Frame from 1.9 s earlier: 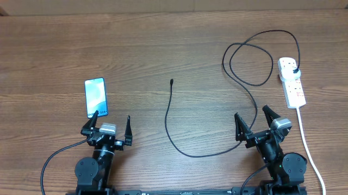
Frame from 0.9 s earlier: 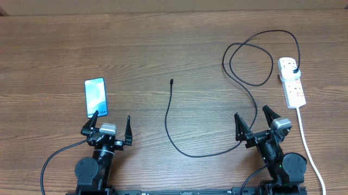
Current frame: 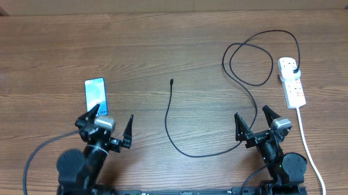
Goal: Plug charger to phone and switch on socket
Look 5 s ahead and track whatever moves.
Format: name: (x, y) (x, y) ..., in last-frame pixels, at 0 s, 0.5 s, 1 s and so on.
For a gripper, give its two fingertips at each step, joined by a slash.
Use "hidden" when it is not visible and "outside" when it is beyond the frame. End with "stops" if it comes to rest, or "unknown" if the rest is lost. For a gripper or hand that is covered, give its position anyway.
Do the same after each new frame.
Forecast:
robot's left gripper: (99, 105)/(131, 114) (101, 90)/(132, 99) (111, 90)/(138, 99) (113, 88)/(140, 98) (111, 84)/(139, 92) (110, 80)/(137, 85) (108, 76)/(137, 80) (109, 77)/(139, 81) (112, 79)/(140, 81) stops

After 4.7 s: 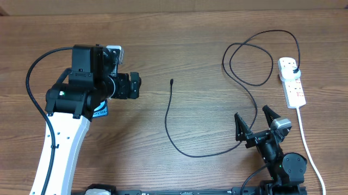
robot's left gripper: (112, 80)/(139, 81) (110, 76)/(138, 77) (116, 69)/(144, 70) (104, 73)/(134, 68) (88, 75)/(117, 66) (86, 83)/(114, 73) (87, 83)/(114, 73) (87, 89)/(114, 78) (86, 94)/(111, 84) stops

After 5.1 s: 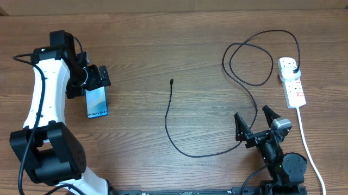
robot's left gripper: (85, 93)/(110, 84) (84, 93)/(109, 84) (85, 96)/(110, 88) (81, 95)/(107, 88) (81, 96)/(106, 89) (81, 96)/(106, 89) (81, 95)/(106, 88) (80, 91)/(106, 84) (81, 91)/(106, 83) (81, 90)/(106, 81) (79, 87)/(104, 81)

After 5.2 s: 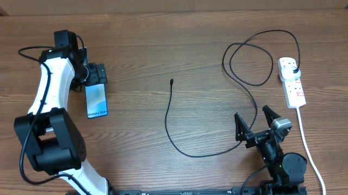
blue-screen smartphone: (96, 97) (96, 97) (96, 97) (96, 97) (97, 97) (99, 96) (107, 88) (124, 78) (148, 77) (162, 79) (168, 79)
robot's left gripper: (79, 86)/(104, 81) (86, 97)/(109, 92) (85, 98)/(108, 94) (86, 102)/(109, 97) (88, 101)/(108, 97) (89, 101)/(108, 96) (98, 88)/(114, 82) (118, 82)/(132, 75) (146, 82)/(159, 74) (158, 86)/(168, 71) (165, 86)/(172, 67)

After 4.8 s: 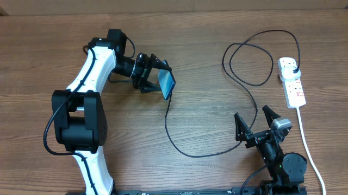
blue-screen smartphone: (166, 80) (170, 77) (172, 74) (173, 73) (173, 73) (173, 74) (168, 77) (156, 85) (151, 88) (150, 89) (155, 90)
robot's left gripper: (163, 86)/(170, 69) (166, 85)/(172, 66) (170, 81)/(173, 60) (171, 80)/(173, 58) (171, 80)/(173, 59) (170, 81)/(173, 60) (166, 86)/(171, 66) (153, 94)/(162, 77) (147, 96)/(156, 80) (146, 96)/(155, 80) (150, 98)/(159, 82)
robot's right gripper: (238, 114)/(264, 107) (238, 114)/(264, 107) (238, 114)/(264, 107) (238, 114)/(264, 107) (238, 114)/(264, 107) (238, 114)/(264, 107) (238, 114)/(264, 107) (238, 114)/(264, 107) (234, 113)/(257, 105) (215, 88)/(228, 84) (182, 93)/(193, 98)

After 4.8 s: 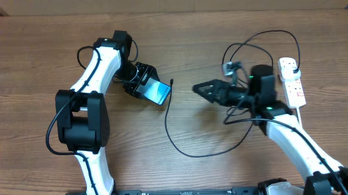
blue-screen smartphone: (152, 89) (158, 91) (165, 94) (168, 94) (171, 95) (173, 95) (174, 95) (190, 81) (204, 47) (200, 47) (196, 48)
robot's left gripper: (149, 97)/(158, 81) (155, 99)/(164, 83) (164, 102)/(174, 87) (169, 103)/(179, 88) (169, 102)/(179, 87) (168, 102)/(178, 85) (167, 104)/(181, 83) (163, 79)/(177, 60) (181, 57)/(187, 41) (187, 45)/(190, 33) (195, 44)/(197, 38)
robot's right gripper: (193, 89)/(204, 91) (177, 95)/(188, 102) (175, 96)/(185, 102) (176, 97)/(183, 100) (178, 98)/(180, 100) (176, 97)/(176, 97) (173, 95)/(173, 95) (195, 82)/(195, 82) (208, 53)/(208, 53) (195, 55)/(195, 55) (197, 54)/(197, 54)

